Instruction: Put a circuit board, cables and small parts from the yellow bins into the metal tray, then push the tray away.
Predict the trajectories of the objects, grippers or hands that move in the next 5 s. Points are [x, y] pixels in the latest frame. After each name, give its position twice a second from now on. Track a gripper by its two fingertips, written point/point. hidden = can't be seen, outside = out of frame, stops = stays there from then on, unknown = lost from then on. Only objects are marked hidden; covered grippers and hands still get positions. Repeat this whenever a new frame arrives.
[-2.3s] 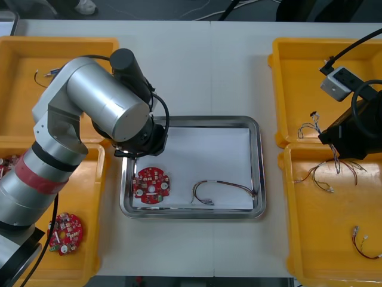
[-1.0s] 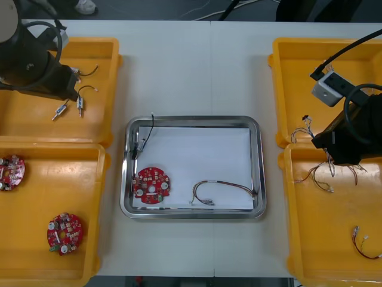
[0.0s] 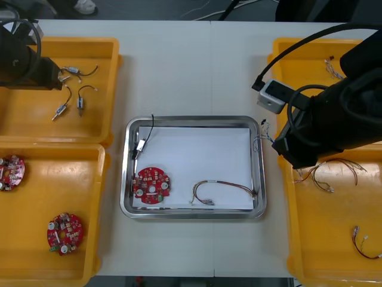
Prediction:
grey twisted cable: [275, 145] [247, 143] [228, 142] [224, 144] [225, 146] [227, 148] [228, 148] stops
small solenoid with black lead: [62, 107] [62, 107] [62, 107] [62, 107] [62, 107] [62, 107] [62, 107] [62, 107] [62, 110] [63, 113] [68, 116]
robot's left gripper: [60, 87]/[40, 87] [56, 80]/[36, 79] [57, 98]/[40, 92] [64, 101]/[47, 96] [70, 106]/[54, 100] [67, 110]/[52, 103] [68, 112]/[53, 105] [68, 112]/[63, 110] [68, 113]/[63, 111] [66, 114]/[62, 111] [63, 119]/[57, 117]
robot's right gripper: [274, 149]/[274, 148] [245, 149]/[245, 148] [226, 145]/[226, 145] [217, 144]/[217, 144] [221, 149]/[221, 149] [221, 157]/[221, 154] [218, 163]/[221, 146] [223, 162]/[226, 144] [225, 151]/[228, 133] [227, 141]/[230, 122] [244, 129]/[249, 111]

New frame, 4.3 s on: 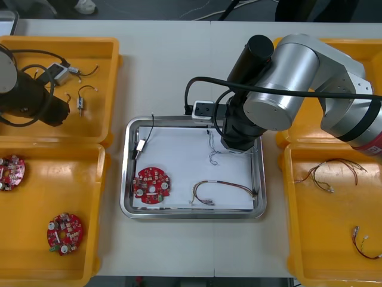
small solenoid with black lead: [61, 112] [66, 115] [71, 117] [89, 118] [126, 122] hidden hidden hidden hidden hidden hidden
robot's left gripper: [65, 116]/[61, 113] [64, 118]/[59, 115] [68, 116]/[62, 114] [92, 121]/[85, 122] [135, 119]/[128, 119] [148, 139]/[142, 139] [158, 144]/[152, 144] [161, 147]/[154, 147] [168, 146]/[162, 146] [169, 148]/[163, 148] [169, 153]/[163, 153]
robot's right gripper: [226, 144]/[229, 125] [234, 135]/[239, 116] [262, 118]/[269, 100] [278, 99]/[292, 86] [313, 100]/[332, 94] [347, 112]/[369, 109] [363, 138]/outside [367, 146]/outside [381, 147]/outside [381, 148]/outside [378, 150]/outside

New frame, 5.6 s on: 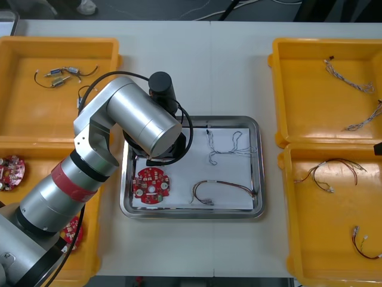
robot's left gripper: [175, 153]/[157, 152] [175, 151]/[157, 150] [164, 151]/[145, 150] [148, 124]/[127, 125] [107, 107]/[85, 109] [68, 111]/[46, 110] [42, 134]/[19, 135] [30, 125]/[7, 126] [35, 122]/[13, 124] stops
robot's right gripper: [376, 152]/outside [375, 152]/outside [375, 152]/outside [372, 153]/outside [333, 158]/[354, 154] [293, 164]/[310, 153] [269, 182]/[283, 165] [247, 215]/[255, 193] [228, 222]/[234, 199] [201, 220]/[206, 198] [192, 225]/[195, 203]

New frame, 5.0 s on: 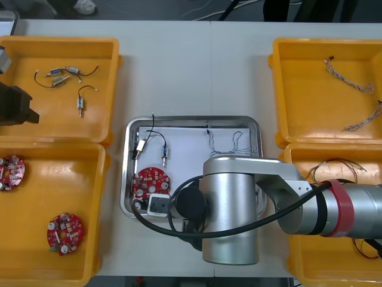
grey twisted cable: [230, 147] [230, 147] [230, 147] [230, 147] [230, 147] [232, 144] [227, 131] [227, 117] [226, 105] [226, 95] [226, 86]
small solenoid with black lead: [142, 142] [142, 142] [142, 142] [142, 142] [143, 141] [145, 134] [142, 121] [144, 107] [145, 95] [145, 86] [146, 76]
small solenoid with black lead: [162, 149] [162, 149] [162, 149] [162, 149] [163, 148] [165, 142] [161, 129] [161, 114] [162, 102] [162, 92] [163, 82]
paper-lined metal tray: [193, 167] [193, 167] [193, 167] [193, 167] [193, 166] [194, 162] [189, 148] [189, 132] [189, 118] [188, 108] [189, 97]
round red circuit board: [152, 185] [152, 185] [152, 185] [152, 185] [152, 184] [152, 177] [148, 162] [149, 146] [149, 133] [150, 123] [151, 112]
red, black and yellow cable: hidden [221, 191] hidden hidden hidden hidden [217, 175] hidden hidden hidden hidden
robot's right gripper: [192, 225]/[195, 203] [196, 229]/[197, 207] [194, 228]/[196, 207] [195, 228]/[196, 207] [195, 224]/[196, 210] [193, 216]/[194, 210] [188, 196]/[189, 190] [191, 179]/[192, 174] [187, 163]/[188, 158] [188, 152]/[189, 148] [187, 139]/[188, 135]

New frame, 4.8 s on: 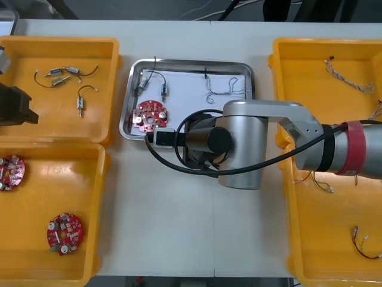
grey twisted cable: [225, 89] [227, 79] [229, 68] [227, 60] [226, 53] [223, 48] [223, 45] stops
small solenoid with black lead: [145, 80] [148, 69] [151, 58] [149, 53] [147, 48] [145, 46] stops
small solenoid with black lead: [162, 87] [165, 76] [168, 65] [167, 59] [165, 53] [163, 51] stops
paper-lined metal tray: [188, 102] [190, 90] [193, 78] [192, 71] [192, 64] [190, 59] [192, 58] stops
round red circuit board: [150, 117] [153, 105] [156, 93] [156, 87] [156, 81] [154, 78] [157, 77] stops
robot's right gripper: [187, 145]/[188, 140] [188, 133]/[189, 128] [192, 119]/[192, 114] [192, 109]/[192, 105] [192, 102]/[192, 98] [192, 96]/[192, 92] [195, 96]/[195, 89] [201, 109]/[201, 91] [204, 119]/[204, 100] [218, 127]/[224, 107] [245, 131]/[257, 113]

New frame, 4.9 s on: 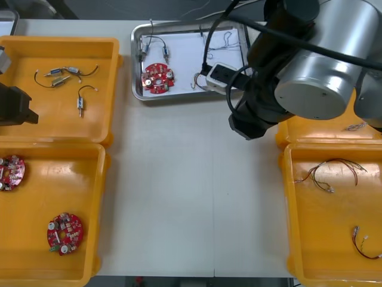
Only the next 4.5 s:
robot's right gripper: [237, 129]/[248, 110] [272, 134]/[289, 120] [312, 136]/[333, 126] [357, 149]/[381, 145] [373, 150]/outside [379, 149]/outside stops

